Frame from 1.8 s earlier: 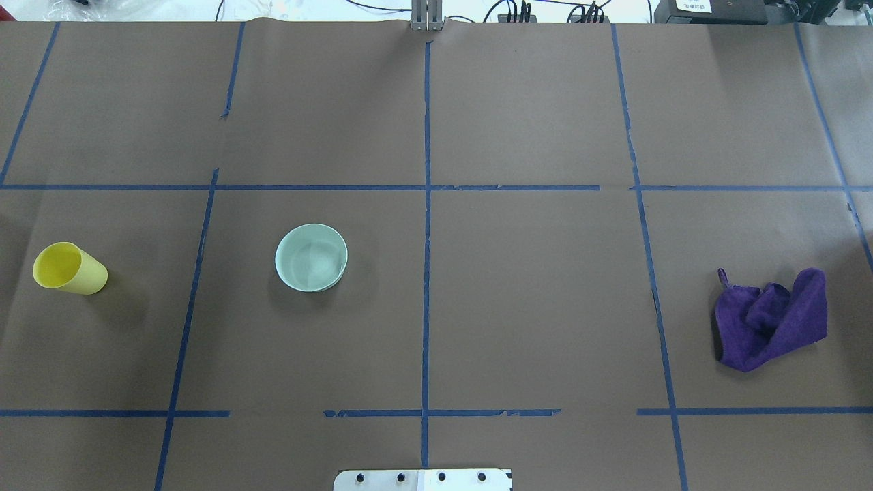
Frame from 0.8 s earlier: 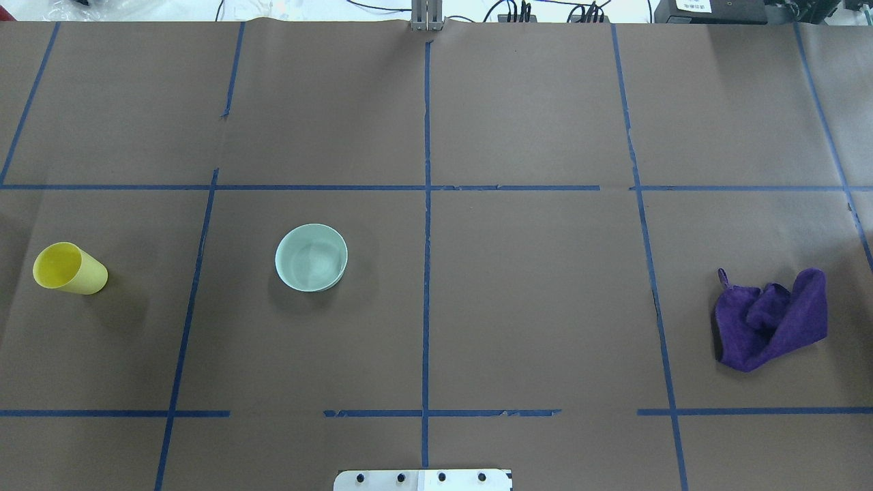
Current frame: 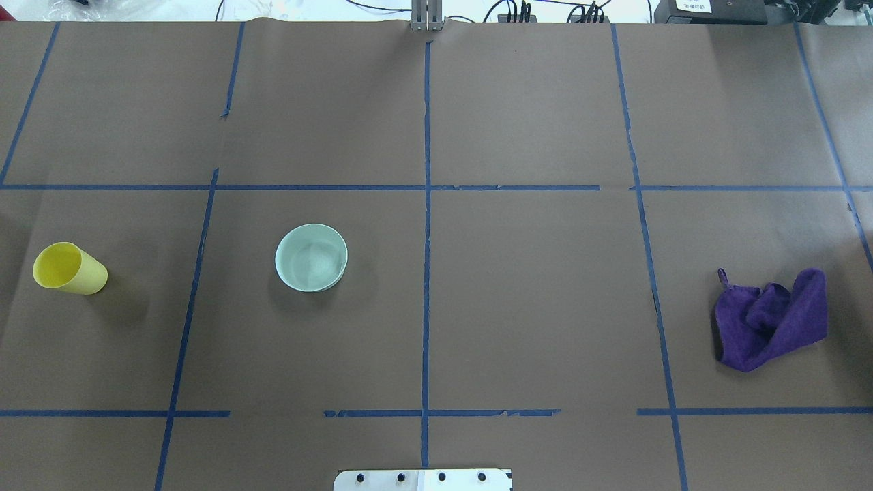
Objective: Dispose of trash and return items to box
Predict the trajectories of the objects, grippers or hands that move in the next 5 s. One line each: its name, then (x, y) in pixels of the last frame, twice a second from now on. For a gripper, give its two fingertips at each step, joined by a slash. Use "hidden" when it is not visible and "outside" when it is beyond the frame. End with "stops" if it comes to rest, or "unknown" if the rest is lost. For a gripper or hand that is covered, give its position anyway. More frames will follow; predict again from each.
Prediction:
robot's left gripper: outside outside/(26, 178) (27, 231)/(59, 233) (21, 259)/(50, 261) (40, 265)/(54, 267) (35, 262)/(36, 263) outside outside outside outside outside

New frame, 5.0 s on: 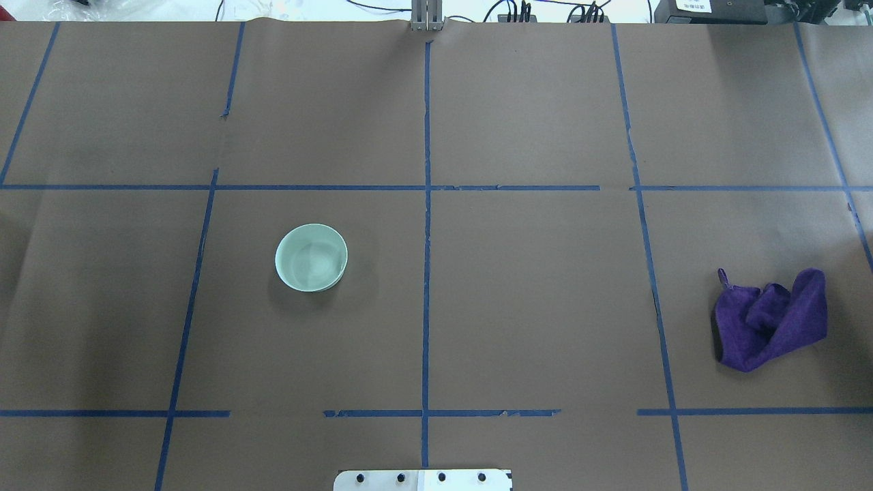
purple cloth: (771, 321) (771, 321) (771, 321) (771, 321) (770, 320) (780, 306) (832, 276) hidden hidden hidden hidden
robot's right gripper: outside (786, 182)/(829, 163) (813, 245)/(856, 236) (796, 266)/(836, 263) (796, 281)/(818, 278) (812, 262)/(813, 261) outside outside outside outside outside

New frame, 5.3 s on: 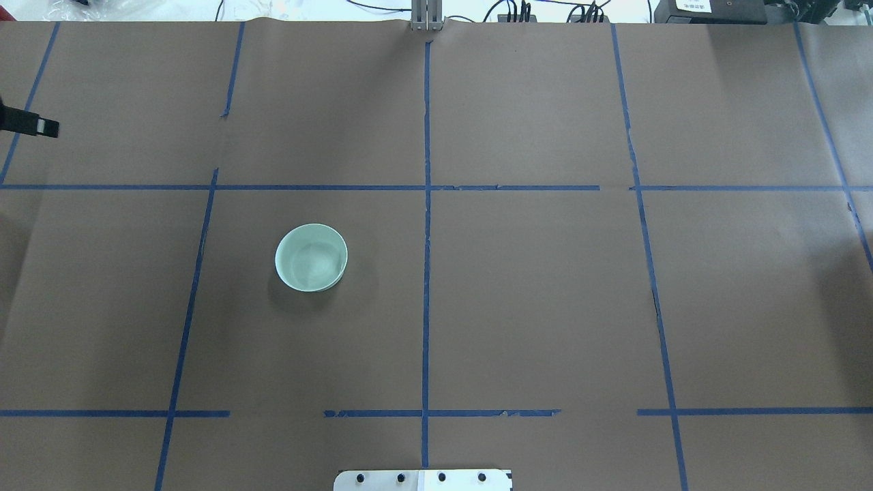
pale green bowl: (311, 258) (311, 258) (311, 258) (315, 263) (323, 272) (290, 221) (164, 127) hidden hidden hidden hidden
robot's left gripper: (16, 123)/(65, 133) (176, 185)/(226, 182) (258, 248)/(289, 241) (268, 271)/(296, 264) (291, 280)/(295, 279) (263, 226)/(264, 226) (113, 120)/(115, 120) outside outside outside outside

